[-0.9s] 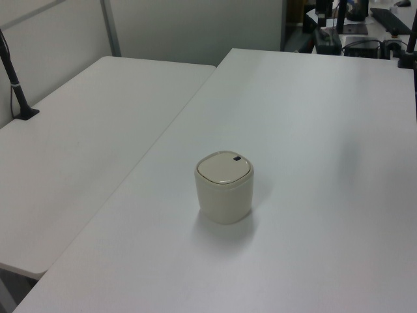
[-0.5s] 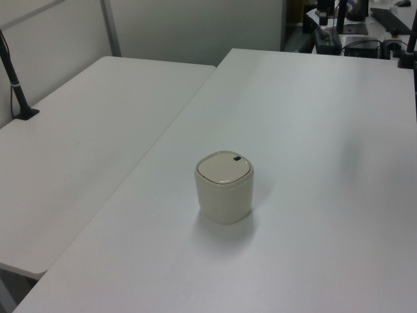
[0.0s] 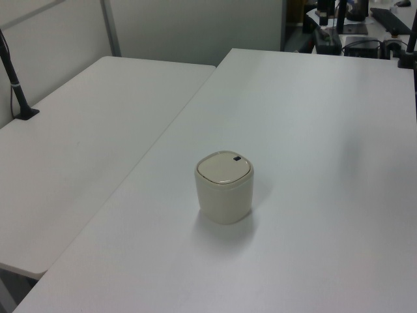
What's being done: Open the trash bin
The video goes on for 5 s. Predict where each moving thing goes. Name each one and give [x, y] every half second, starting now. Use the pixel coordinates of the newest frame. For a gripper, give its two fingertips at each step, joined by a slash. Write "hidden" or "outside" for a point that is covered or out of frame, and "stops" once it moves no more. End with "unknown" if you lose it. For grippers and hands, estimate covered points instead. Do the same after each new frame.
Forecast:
gripper: [332, 15]/[325, 25] [332, 16]/[325, 24] [332, 16]/[325, 24] [331, 16]/[324, 25] [332, 19]/[327, 27] [336, 34]/[339, 37] [318, 53]/[318, 53] [291, 80]/[291, 80] [267, 112]/[267, 112] [249, 130]/[249, 130] [234, 142]/[234, 142]

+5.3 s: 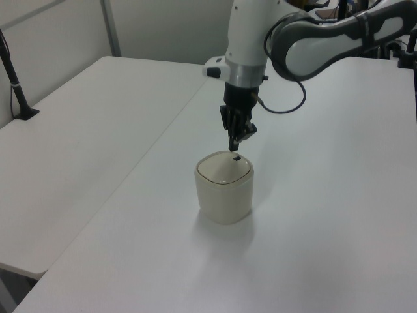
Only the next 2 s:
cream trash bin lid: [223, 168] [223, 168] [216, 161] [211, 157] [210, 157]
gripper: [233, 150]/[233, 150] [234, 162]/[234, 163] [234, 147]/[234, 147] [268, 90]/[269, 92] [298, 49]/[298, 60]

